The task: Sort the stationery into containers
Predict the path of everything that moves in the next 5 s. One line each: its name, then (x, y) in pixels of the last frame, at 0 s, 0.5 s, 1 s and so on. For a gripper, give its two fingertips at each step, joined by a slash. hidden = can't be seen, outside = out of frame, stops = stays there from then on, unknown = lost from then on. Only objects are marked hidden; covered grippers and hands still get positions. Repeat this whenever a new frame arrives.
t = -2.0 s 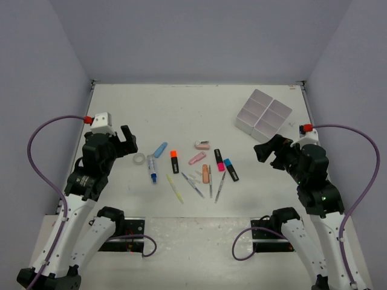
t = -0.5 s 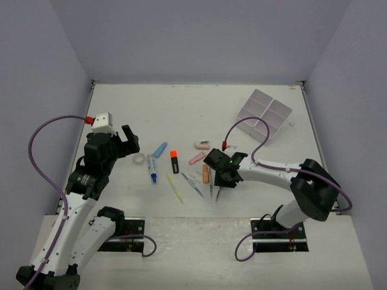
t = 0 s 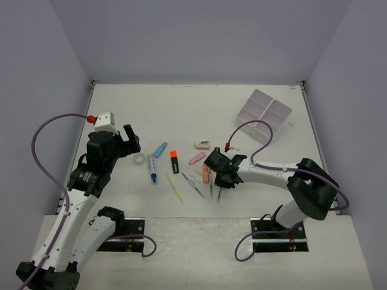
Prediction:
grey-purple pen: (221, 187) (232, 173) (244, 169) (247, 169) (247, 170) (246, 170) (237, 172) (216, 174) (215, 169) (218, 166) (219, 163)
clear pen cap: (198, 173) (198, 173) (198, 173) (198, 173) hidden hidden hidden (212, 138) (216, 139) stops
robot's left gripper: (115, 142)/(138, 138) (155, 151)/(177, 149) (193, 157)/(203, 152) (194, 168)/(199, 165) (195, 170)/(199, 168) (198, 170)/(198, 170) (198, 156)/(198, 156) (214, 129)/(214, 129) (217, 134)/(217, 134) stops
robot's right gripper: (222, 185)/(222, 185) (234, 170)/(234, 170) (245, 165)/(245, 165) (248, 168)/(249, 168) (247, 169)/(247, 169) (247, 169)/(247, 169) (236, 170)/(236, 170) (214, 172)/(214, 172) (215, 168)/(216, 168) (217, 165)/(217, 165) (217, 162)/(218, 162)

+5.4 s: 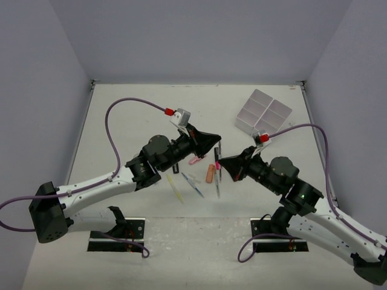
grey-purple pen: (220, 161) (220, 158) (217, 153) (214, 151) (214, 151) (213, 151) (203, 138) (197, 132) (215, 116) hidden hidden
clear pen cap: (220, 141) (219, 139) (216, 134) (212, 132) hidden hidden hidden hidden (227, 99) hidden hidden
robot's left gripper: (220, 136)/(220, 136) (219, 134)/(219, 134) (216, 136)/(220, 139) (218, 139)/(219, 140) (211, 128)/(219, 134) (214, 130)/(215, 130) (207, 119)/(208, 119) (202, 111)/(203, 111) (191, 103)/(215, 113) (158, 123)/(183, 123) (160, 143)/(184, 146)
robot's right gripper: (220, 160)/(220, 159) (219, 155)/(219, 154) (215, 149)/(215, 149) (207, 151)/(209, 149) (206, 151)/(207, 151) (206, 154)/(206, 153) (198, 138)/(198, 138) (189, 135)/(189, 134) (204, 120)/(204, 120) (265, 88)/(265, 88) (267, 86)/(268, 86)

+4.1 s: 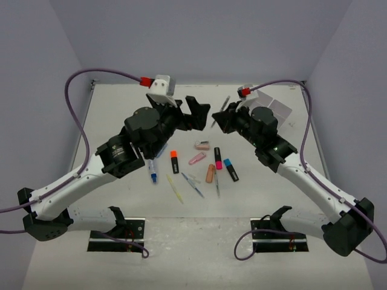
grey-purple pen: (220, 112) hidden hidden hidden (254, 100) stops
green pen: (217, 182) (217, 182) (217, 182) (217, 182) (217, 182) (217, 182) (219, 180) (226, 168) (233, 166) stops
clear pen cap: (227, 99) hidden hidden hidden (251, 95) stops
robot's left gripper: (181, 100)/(207, 104) (160, 133)/(184, 135) (159, 143)/(183, 146) (154, 147)/(178, 149) (135, 153)/(159, 150) (137, 157)/(161, 155) (143, 158)/(166, 157) (164, 163)/(186, 160) (186, 167)/(193, 163) (187, 170)/(193, 167) (189, 172)/(194, 169)
robot's right gripper: (215, 113)/(215, 113) (267, 87)/(267, 87) (265, 86)/(268, 87) (257, 88)/(266, 90) (215, 160)/(220, 160) (215, 178)/(220, 178) (216, 180)/(217, 180) (223, 167)/(224, 167) (233, 165)/(234, 165) stops

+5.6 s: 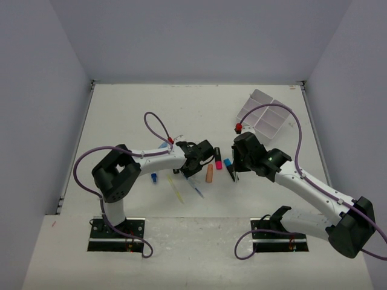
green pen: (234, 166) (234, 166) (234, 166) (234, 166) (234, 166) (228, 167) (215, 168) (213, 164) stops
clear pen cap: (192, 176) (192, 176) hidden hidden hidden hidden (205, 138) (210, 138) stops
robot's left gripper: (189, 173)/(194, 170) (189, 173)/(194, 170) (190, 173)/(194, 170) (189, 173)/(193, 171) (191, 175)/(194, 173) (194, 170)/(194, 169) (203, 129)/(203, 129) (211, 138)/(211, 138) stops
robot's right gripper: (234, 165)/(235, 164) (234, 165)/(235, 165) (233, 165)/(234, 165) (233, 166)/(234, 166) (233, 166)/(234, 165) (229, 166)/(230, 166) (214, 166)/(214, 166) (212, 162)/(212, 161) stops

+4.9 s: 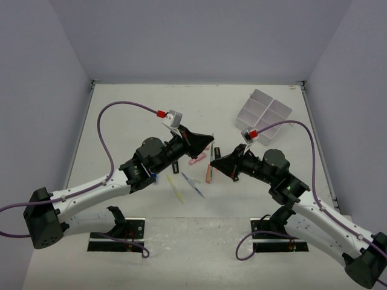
green pen: (212, 163) (212, 163) (212, 163) (212, 163) (213, 162) (213, 157) (212, 150) (208, 150) (206, 150) (207, 145) (207, 139)
clear pen cap: (213, 138) (212, 139) (210, 137) (211, 138) (212, 138) (212, 138) (208, 131) (206, 131) (204, 131) (205, 126) (205, 120)
robot's left gripper: (212, 137)/(212, 137) (211, 137)/(211, 137) (209, 135)/(210, 135) (210, 136)/(210, 136) (211, 136)/(211, 136) (212, 137)/(212, 137) (207, 136)/(212, 138) (210, 137)/(211, 137) (204, 129)/(216, 140) (208, 122)/(209, 123) (210, 122)/(210, 122)
robot's right gripper: (211, 162)/(211, 162) (211, 162)/(212, 162) (212, 163)/(212, 163) (212, 163)/(213, 163) (213, 161)/(213, 161) (213, 156)/(214, 156) (210, 150)/(211, 149) (205, 152)/(206, 150) (201, 154)/(202, 154) (201, 156)/(201, 156) (202, 152)/(202, 151)

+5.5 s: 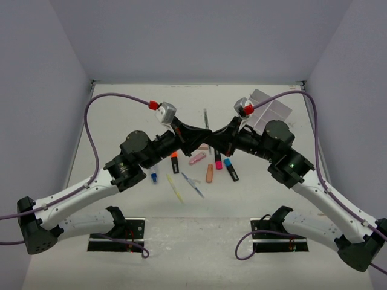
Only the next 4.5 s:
green pen: (208, 133) (208, 137) (209, 141) (209, 144) (206, 142) (208, 130) (228, 106) (254, 88) hidden hidden
clear pen cap: (205, 114) (205, 118) (205, 123) (204, 126) (201, 124) (210, 116) (230, 102) (246, 92) hidden hidden
robot's left gripper: (212, 131)/(212, 131) (196, 114)/(204, 119) (210, 119)/(211, 119) (212, 117)/(212, 117) (208, 117)/(208, 117) (216, 116)/(216, 116) (172, 109)/(198, 107) (153, 141)/(178, 141) (147, 152)/(171, 152) (148, 154)/(171, 155)
robot's right gripper: (203, 138)/(203, 137) (201, 148)/(201, 148) (203, 150)/(203, 150) (205, 147)/(206, 146) (201, 145)/(201, 144) (193, 143)/(193, 142) (217, 112)/(218, 112) (261, 75)/(262, 75) (265, 91)/(265, 91) (259, 91)/(270, 95)

